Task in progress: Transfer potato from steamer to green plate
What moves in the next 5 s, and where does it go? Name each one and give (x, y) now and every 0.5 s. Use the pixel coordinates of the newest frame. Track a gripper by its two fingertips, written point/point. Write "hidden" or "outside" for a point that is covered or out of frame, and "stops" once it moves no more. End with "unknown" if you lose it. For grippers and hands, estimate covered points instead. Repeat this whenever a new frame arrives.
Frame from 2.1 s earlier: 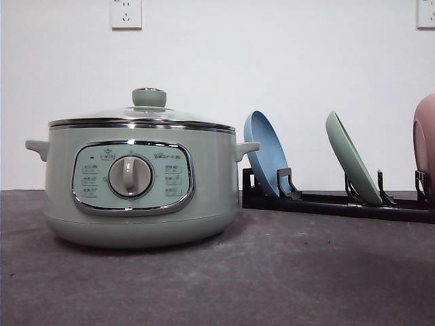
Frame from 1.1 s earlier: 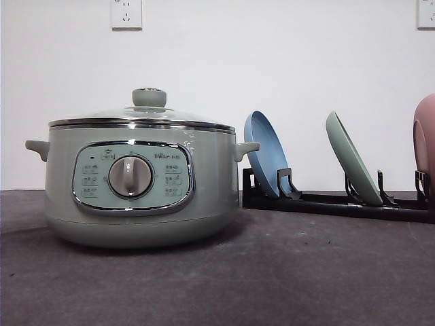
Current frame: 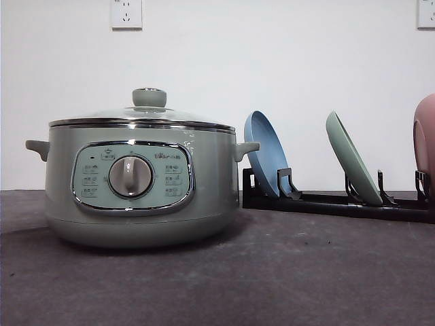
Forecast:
green plate: (353, 159) (353, 159) (353, 159) (353, 159) (354, 159) (354, 160) (350, 103) (375, 56) (387, 107) (362, 187) (350, 245)
robot's right gripper: outside outside (338, 26)/(366, 39) (314, 101)/(338, 111) (314, 126)/(329, 131) (322, 131)/(322, 131) (318, 66)/(318, 66) (327, 14)/(328, 14) (350, 89)/(350, 89) (338, 194)/(338, 193) (318, 288)/(319, 287)

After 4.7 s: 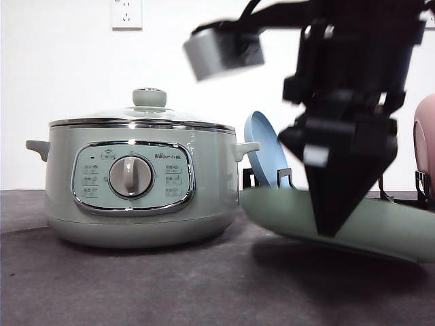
green plate: (351, 225) (349, 263) stops
robot's left gripper: (4, 23)/outside (4, 23)/outside (4, 23)/outside (4, 23)/outside (4, 23)/outside (11, 20)/outside outside (145, 74)/(174, 57) (163, 111)/(192, 100) (168, 125)/(193, 117) (170, 123)/(183, 119)
robot's right gripper: (316, 235)/(317, 235) (315, 323)/(325, 295) (293, 251)/(308, 231) (224, 4)/(246, 19) outside/(261, 2) outside/(268, 7) outside/(270, 9) outside/(271, 10) outside/(271, 10) outside/(273, 13) outside/(273, 13)

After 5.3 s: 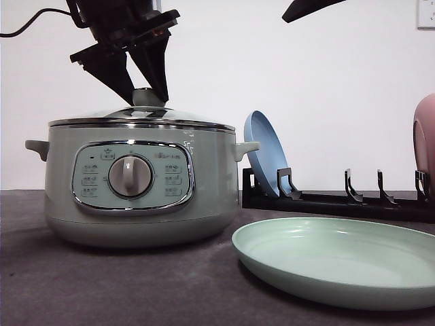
glass steamer lid: (142, 115) (142, 115) (124, 86) (58, 45) (17, 37) (6, 40) stops
robot's left gripper: (174, 121)/(179, 120) (176, 119)/(176, 119) (161, 86)/(161, 86) (91, 40)/(91, 40) (40, 32)/(40, 32) (32, 34)/(33, 34) stops
robot's right gripper: outside/(273, 13) outside/(273, 13) outside/(273, 13) outside/(273, 13) outside/(264, 4) outside/(189, 25) (117, 123)/(146, 133) (117, 164)/(147, 170) (121, 169)/(151, 174) (125, 176)/(147, 180) (132, 176)/(142, 177)

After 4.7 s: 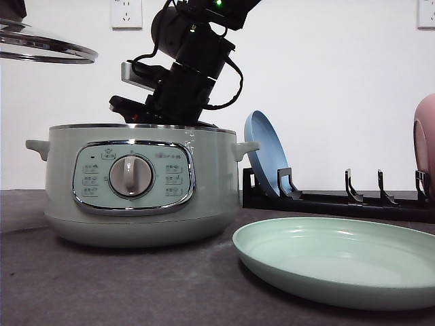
glass steamer lid: (3, 40) (3, 40) (13, 38) (25, 36) (37, 34) (77, 29) (108, 50) (131, 85) (140, 109) (143, 113) (143, 113)
brown potato: hidden (158, 94) (208, 120) (271, 154) (333, 187) (360, 239) (357, 238) stops
robot's left gripper: (29, 34)/(29, 34) (29, 34)/(29, 34) (30, 34)/(30, 34) (37, 33)/(37, 33) (61, 30)/(61, 30) (108, 22)/(108, 22) (146, 46)/(146, 46) (168, 89)/(168, 89) (175, 109)/(175, 109) (177, 116)/(177, 116) (176, 117)/(176, 117)
robot's right gripper: (130, 178)/(141, 179) (135, 134)/(145, 136) (204, 38)/(214, 42) (286, 53)/(296, 58) (315, 159)/(328, 163) (334, 229)/(354, 232) (318, 220)/(363, 229) (328, 159)/(377, 173) (332, 135)/(381, 151) stops

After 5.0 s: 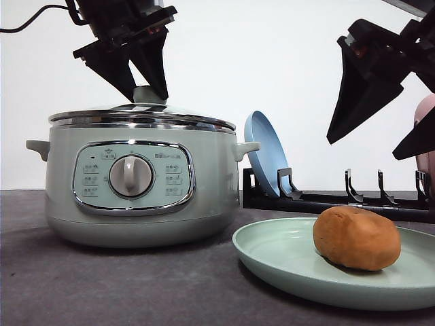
robot's left gripper: (176, 117)/(176, 117) (177, 120)/(180, 119) (168, 109)/(195, 102) (147, 26)/(173, 6) (117, 10)/outside outside outside outside outside outside outside
robot's right gripper: (332, 135)/(381, 151) (332, 135)/(381, 151) (331, 135)/(380, 152) (312, 128)/(357, 153) (301, 123)/(343, 157) (323, 141)/(323, 141) stops

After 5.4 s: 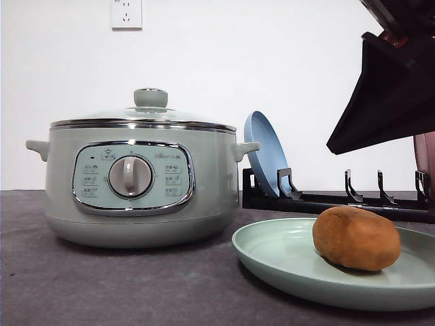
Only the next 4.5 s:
robot's right gripper: (323, 141)/(323, 141) (323, 141)/(323, 141) (323, 141)/(323, 141) (323, 141)/(323, 141) (408, 56)/(408, 56) outside outside outside stops

